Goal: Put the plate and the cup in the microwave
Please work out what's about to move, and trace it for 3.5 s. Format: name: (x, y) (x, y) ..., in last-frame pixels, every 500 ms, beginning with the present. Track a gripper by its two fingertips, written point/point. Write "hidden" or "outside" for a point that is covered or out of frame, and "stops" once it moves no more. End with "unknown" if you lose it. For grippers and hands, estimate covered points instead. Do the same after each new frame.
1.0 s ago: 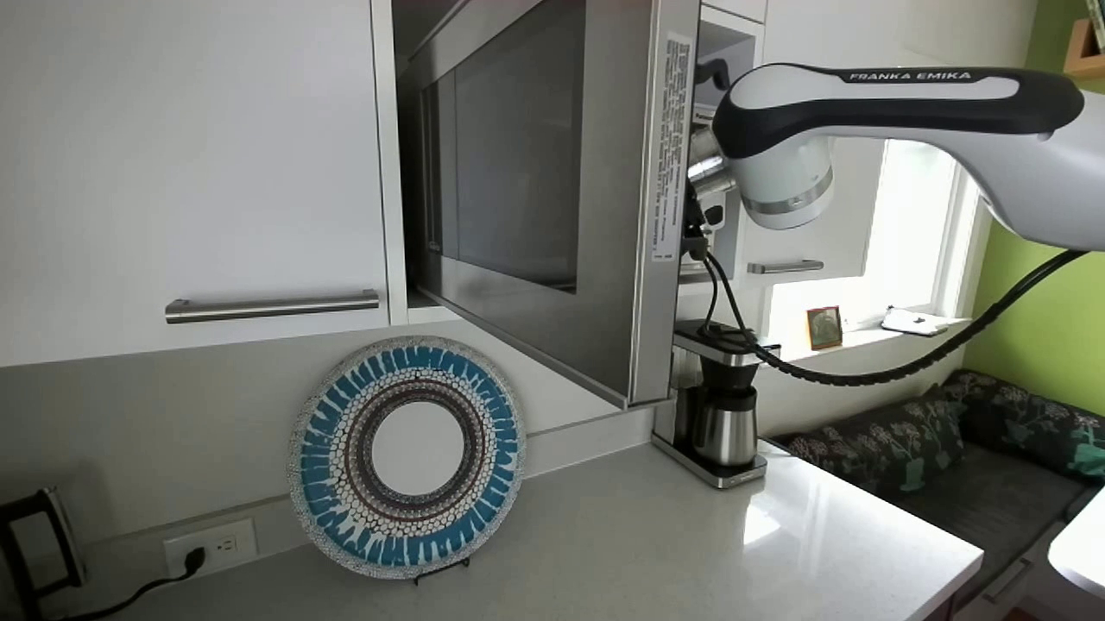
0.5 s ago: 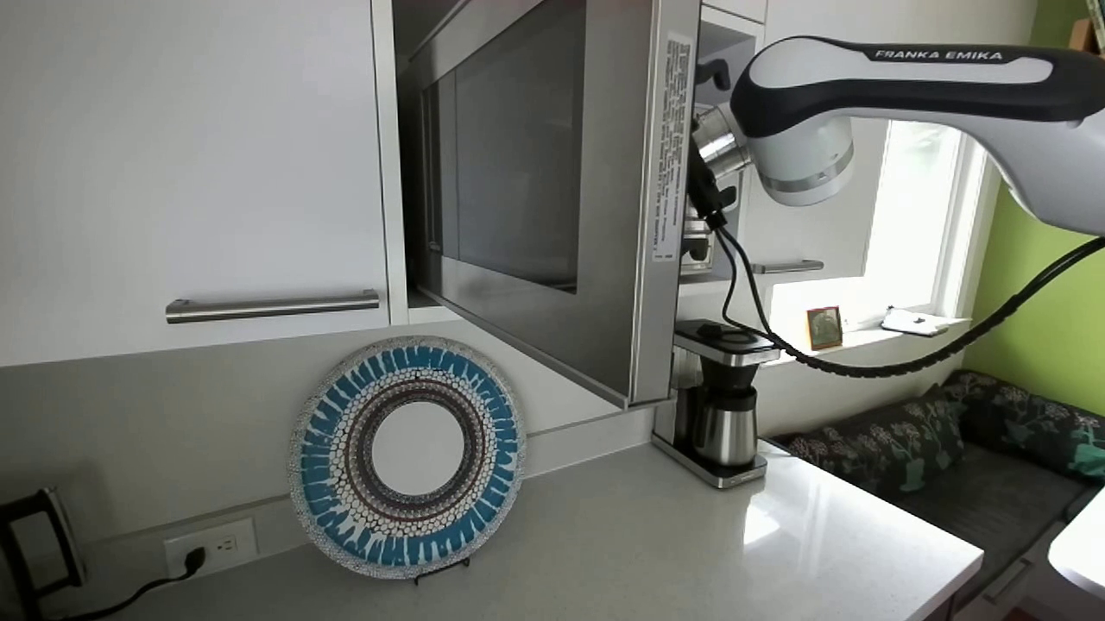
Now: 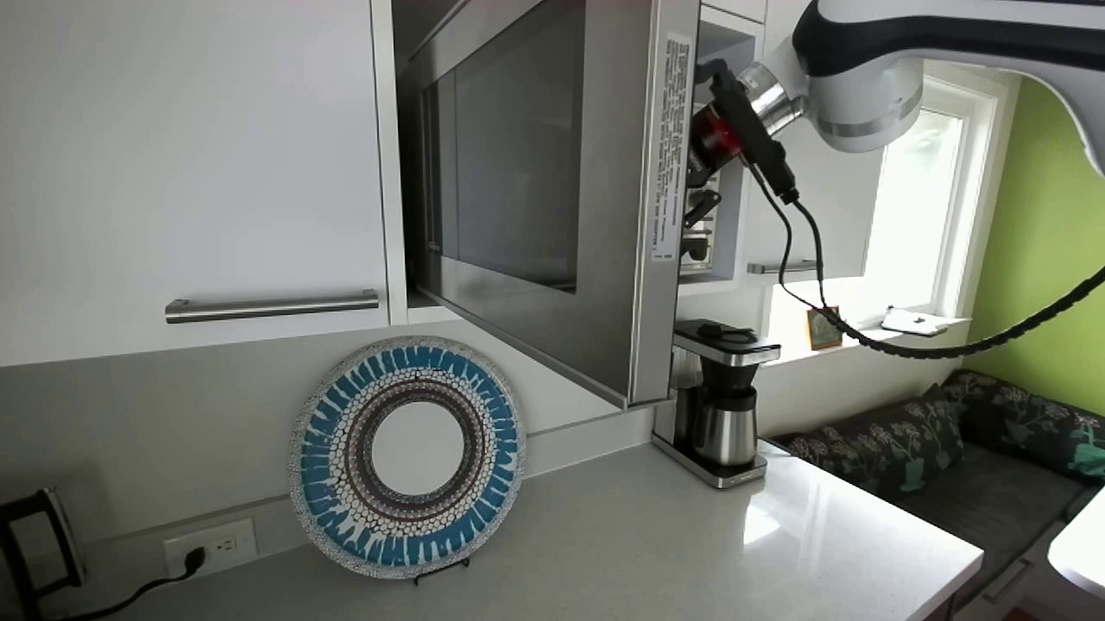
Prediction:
gripper: (646, 230)/(609, 180) (711, 209)/(671, 163) (767, 164)/(737, 132) (779, 106)/(754, 74) (778, 104)/(757, 76) (843, 77)/(838, 50) (883, 54)/(896, 21) (891, 52)/(907, 19)

